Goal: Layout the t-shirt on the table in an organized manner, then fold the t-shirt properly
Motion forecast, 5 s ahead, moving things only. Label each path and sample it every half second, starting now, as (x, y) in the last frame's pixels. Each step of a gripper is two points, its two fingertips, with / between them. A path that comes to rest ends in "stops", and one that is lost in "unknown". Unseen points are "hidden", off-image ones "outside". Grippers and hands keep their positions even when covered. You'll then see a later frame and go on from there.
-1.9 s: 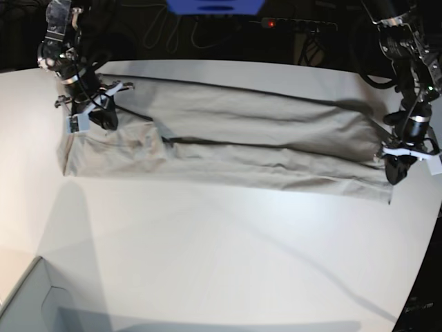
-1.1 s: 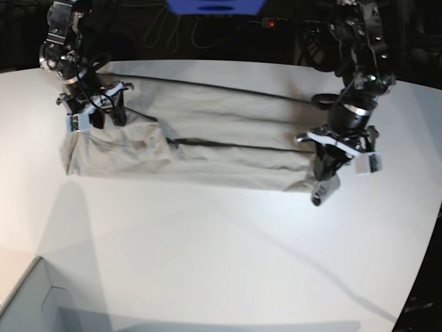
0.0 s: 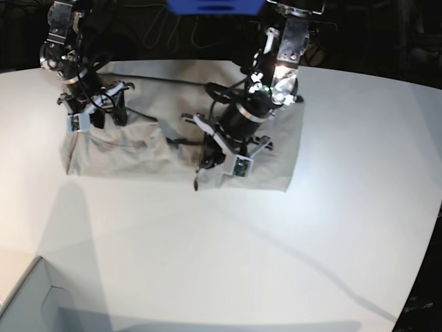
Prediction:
beige t-shirt: (185, 134) (182, 134) (182, 134) (182, 134) (182, 134) (182, 134) (182, 134) (182, 134) (185, 135) (190, 136) (199, 138)
robot's left gripper: (208, 162)/(206, 162) (191, 162)/(189, 162) (200, 173)/(174, 163) (256, 163)/(256, 163) (187, 125)/(187, 125) (235, 143)/(234, 143) (331, 162)/(331, 162) (337, 162)/(337, 162) (338, 162)/(337, 162) (344, 145)/(344, 145) (331, 153)/(330, 153)
robot's right gripper: (123, 124)/(105, 126) (124, 124)/(106, 126) (124, 124)/(106, 126) (124, 125)/(106, 127) (123, 126)/(105, 128) (99, 132)/(80, 132) (81, 136)/(60, 132) (86, 133)/(67, 127) (90, 131)/(87, 130) (89, 150)/(86, 150) (137, 166)/(133, 167)

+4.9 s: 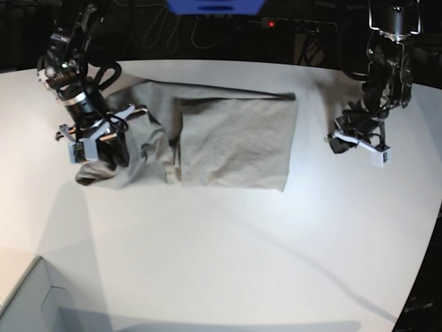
beige t-shirt: (194, 137) (220, 140) (231, 142) (236, 144) (238, 143) (238, 143) (238, 143) (239, 145) (240, 145) (240, 145) (233, 146)
robot's left gripper: (337, 149)/(336, 149) (302, 150)/(302, 150) (292, 147)/(292, 147) (292, 146)/(289, 146) (294, 143)/(286, 144) (308, 139)/(292, 139) (333, 137)/(312, 138) (377, 146)/(357, 152) (395, 148)/(377, 157) (391, 143)/(373, 152) (385, 145)/(369, 155)
robot's right gripper: (125, 164)/(122, 165) (208, 175)/(204, 178) (268, 169)/(265, 171) (277, 166)/(274, 168) (286, 171)/(284, 174) (266, 178)/(246, 195) (203, 164)/(182, 175) (264, 100)/(248, 120) (253, 111)/(236, 133) (212, 136)/(202, 142) (182, 156)/(172, 161)

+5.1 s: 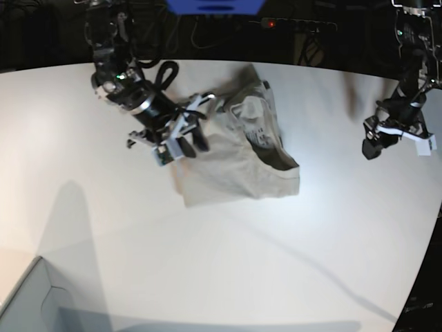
beige t-shirt: (231, 147) (227, 148) (227, 148) (227, 148) (217, 155) (181, 158) (141, 131) (138, 128) stops
robot's left gripper: (386, 145)/(369, 155) (383, 156)/(366, 165) (323, 138)/(298, 153) (270, 127)/(247, 142) (250, 147)/(248, 148) (217, 178)/(215, 175) (155, 147)/(154, 144) (160, 158)/(160, 151) (129, 188)/(132, 165) (196, 275)/(183, 253) (352, 212)/(332, 205)
robot's right gripper: (203, 149)/(193, 154) (275, 67)/(267, 75) (215, 105)/(205, 113) (171, 114)/(160, 120) (133, 121)/(122, 125) (86, 120)/(75, 122) (69, 103)/(59, 103) (70, 100)/(60, 100) (72, 99)/(62, 99) (78, 118)/(67, 119) (108, 115)/(98, 115)

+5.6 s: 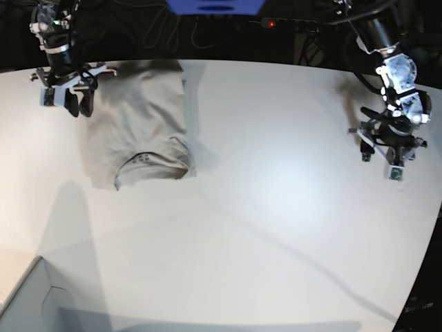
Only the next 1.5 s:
robot's left gripper: (385, 158)/(365, 155) (384, 84)/(383, 84) (319, 11)/(319, 11) (295, 12)/(295, 12)
robot's right gripper: (89, 114)/(79, 114) (55, 60)/(51, 59) outside outside

